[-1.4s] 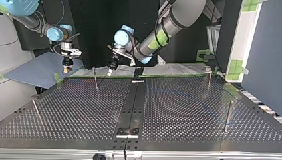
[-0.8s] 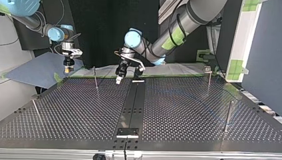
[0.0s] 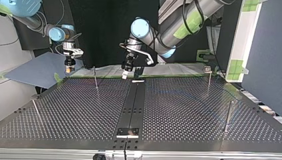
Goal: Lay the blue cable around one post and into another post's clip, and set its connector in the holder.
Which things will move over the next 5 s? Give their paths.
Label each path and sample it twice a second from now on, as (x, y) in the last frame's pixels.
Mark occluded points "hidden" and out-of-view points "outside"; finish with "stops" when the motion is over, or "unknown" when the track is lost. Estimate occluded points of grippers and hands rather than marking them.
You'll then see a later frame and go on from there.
blue cable: (181, 92) (181, 92) (181, 92) (181, 92) (181, 92) (181, 92) (180, 93) (177, 94) (173, 93) (169, 93) (165, 92)
robot's left gripper: (124, 76) (129, 74) (136, 70) (141, 63) (147, 53) (154, 44) (160, 33) (161, 31) stops
robot's right gripper: (71, 70) (72, 70) (72, 70) (73, 70) (73, 70) (69, 70) (66, 68) (60, 73) (57, 77) (50, 81) (38, 83)

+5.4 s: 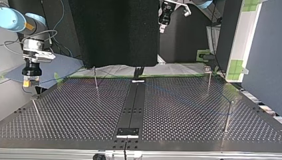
blue cable: (162, 89) (163, 87) (163, 85) (163, 84) stops
robot's right gripper: (31, 84) (33, 82) (34, 85) (30, 89) (36, 87) (33, 90) (34, 93) (37, 93) (39, 94) (37, 95) (37, 95)

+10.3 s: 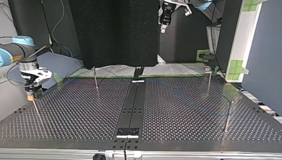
robot's right gripper: (35, 95) (36, 96) (36, 95) (36, 95) (39, 92) (40, 91) (39, 89) (37, 91) (35, 92) stops

